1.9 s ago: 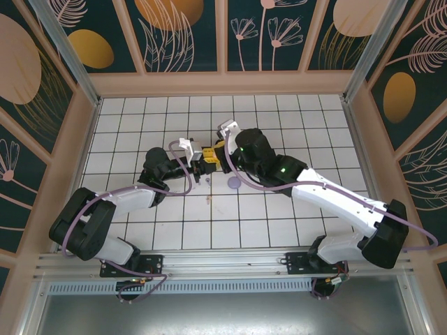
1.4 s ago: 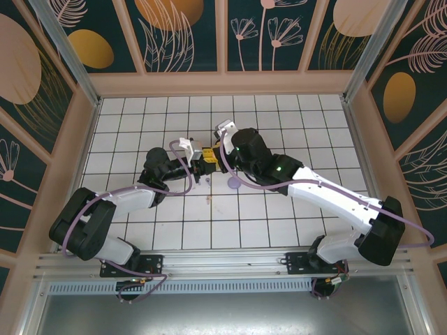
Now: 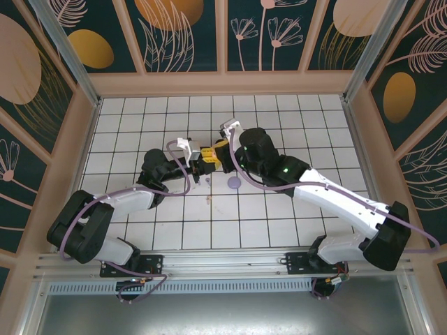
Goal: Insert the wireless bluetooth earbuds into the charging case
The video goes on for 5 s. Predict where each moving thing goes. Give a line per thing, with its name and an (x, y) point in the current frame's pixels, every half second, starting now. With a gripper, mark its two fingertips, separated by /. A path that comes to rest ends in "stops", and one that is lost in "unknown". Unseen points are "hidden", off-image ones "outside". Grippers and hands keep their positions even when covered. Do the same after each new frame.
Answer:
pink charging case: (217, 149) (217, 148) (216, 143) (210, 140) (192, 131) (179, 127) (176, 126) (175, 126) (176, 126) (176, 126) (178, 128)
pink earbud: hidden hidden (212, 143) (206, 141) (188, 132) (175, 128) stops
robot's left gripper: (221, 154)/(222, 158) (220, 153)/(221, 157) (218, 147)/(219, 151) (212, 142)/(214, 146) (191, 132)/(194, 134) (180, 129)/(184, 131) stops
robot's right gripper: (217, 148)/(217, 148) (212, 153)/(220, 148) (217, 144)/(234, 136) (233, 154)/(250, 153) (220, 189)/(236, 191) (206, 194)/(218, 193) (204, 197)/(214, 196) (203, 197)/(212, 196) (205, 197)/(213, 196) (207, 197)/(212, 196) (208, 189)/(211, 189)

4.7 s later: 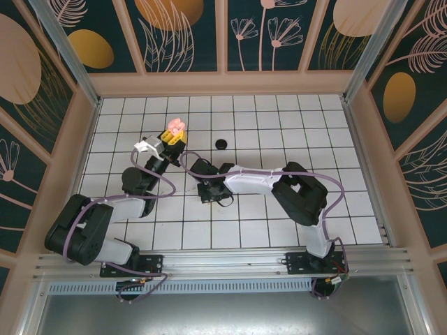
pink charging case: (176, 126) (181, 130) (198, 142) (207, 144) (211, 143) stops
pink earbud: (172, 128) (177, 132) (194, 143) (203, 144) (206, 143) stops
robot's left gripper: (179, 128)/(182, 131) (183, 132)/(186, 134) (198, 144)/(201, 148) (212, 146)/(214, 150) stops
robot's right gripper: (207, 197)/(211, 196) (210, 175)/(214, 174) (224, 136)/(228, 136) (217, 135)/(221, 134) (216, 136)/(220, 135) (215, 138)/(219, 137) (216, 137)/(220, 136) (215, 135)/(218, 134) (214, 136)/(218, 135) stops

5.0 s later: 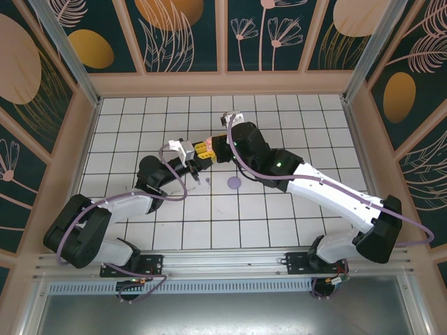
pink charging case: (213, 144) (212, 143) hidden (214, 147) (215, 146) (210, 136) (206, 136) (204, 144) stops
robot's left gripper: (215, 147)/(217, 150) (213, 145)/(215, 149) (212, 143)/(215, 147) (215, 148)/(217, 152) (219, 154)/(221, 158) (209, 133)/(212, 135) (208, 139)/(211, 138) (206, 147)/(208, 146) (199, 147)/(206, 145) (180, 137)/(190, 135) (173, 129)/(186, 127)
robot's right gripper: (215, 139)/(218, 138) (212, 140)/(220, 138) (211, 124)/(228, 122) (213, 125)/(218, 125) (219, 147)/(222, 147) (251, 156)/(260, 158) (251, 167)/(263, 170) (252, 167)/(263, 169) (251, 164)/(264, 166) (248, 167)/(264, 170) (237, 181)/(253, 182)

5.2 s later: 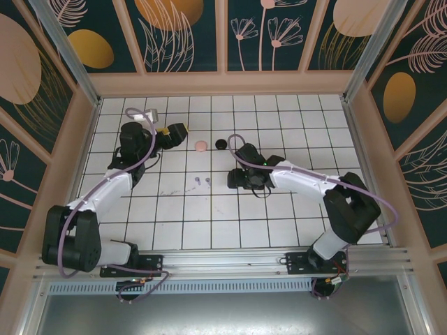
robot's left gripper: (167, 129)/(184, 125) (153, 131)/(170, 123) (152, 130)/(169, 122) (152, 130)/(169, 122) (152, 129)/(169, 121) (152, 129)/(169, 121) (153, 129)/(170, 121) stops
robot's right gripper: (233, 182)/(249, 182) (220, 188)/(236, 189) (219, 189)/(234, 191) (219, 182)/(235, 184) (221, 172)/(236, 174) (226, 165)/(242, 169) (226, 166)/(241, 170) (226, 172)/(240, 173) (225, 174)/(241, 175) (226, 168)/(242, 172) (227, 170)/(241, 174)

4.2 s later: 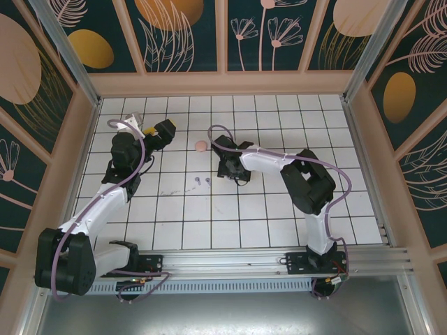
purple charging case: (232, 174) (232, 175) (232, 175) (233, 175) (237, 166) (233, 150) (229, 144) (228, 144) (228, 144) stops
robot's left gripper: (154, 128)/(170, 120) (154, 126)/(170, 118) (155, 126)/(171, 119) (153, 127)/(169, 119) (162, 138)/(177, 133) (192, 150)/(203, 150) (210, 152)/(219, 151) (221, 145)/(228, 145) (225, 142)/(229, 142) (228, 142)/(229, 142) (229, 144)/(230, 144)
robot's right gripper: (226, 173)/(243, 175) (226, 170)/(242, 174) (227, 171)/(241, 174) (228, 172)/(239, 174) (231, 166)/(242, 169) (231, 141)/(240, 147) (226, 137)/(233, 144) (225, 136)/(233, 144) (225, 136)/(233, 143) (226, 135)/(234, 143) (240, 119)/(251, 131)

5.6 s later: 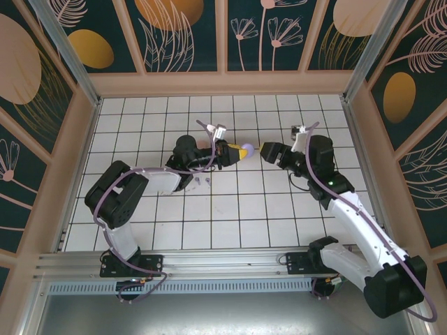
robot's left gripper: (245, 150)/(246, 151) (248, 154)/(248, 155) (247, 153)/(247, 154) (246, 151)/(246, 152) (246, 150)/(246, 151) (246, 150)/(246, 151) (246, 149)/(246, 150) (246, 147)/(246, 149) (233, 139)/(238, 147) (230, 130)/(237, 144) (227, 147)/(232, 162)
robot's right gripper: (261, 146)/(273, 149) (253, 154)/(264, 154) (252, 156)/(261, 157) (266, 153)/(274, 156) (256, 156)/(262, 156) (253, 153)/(257, 153) (251, 149)/(254, 150) (251, 148)/(252, 148) (257, 145)/(257, 145) (247, 148)/(248, 148) (248, 152)/(248, 152)

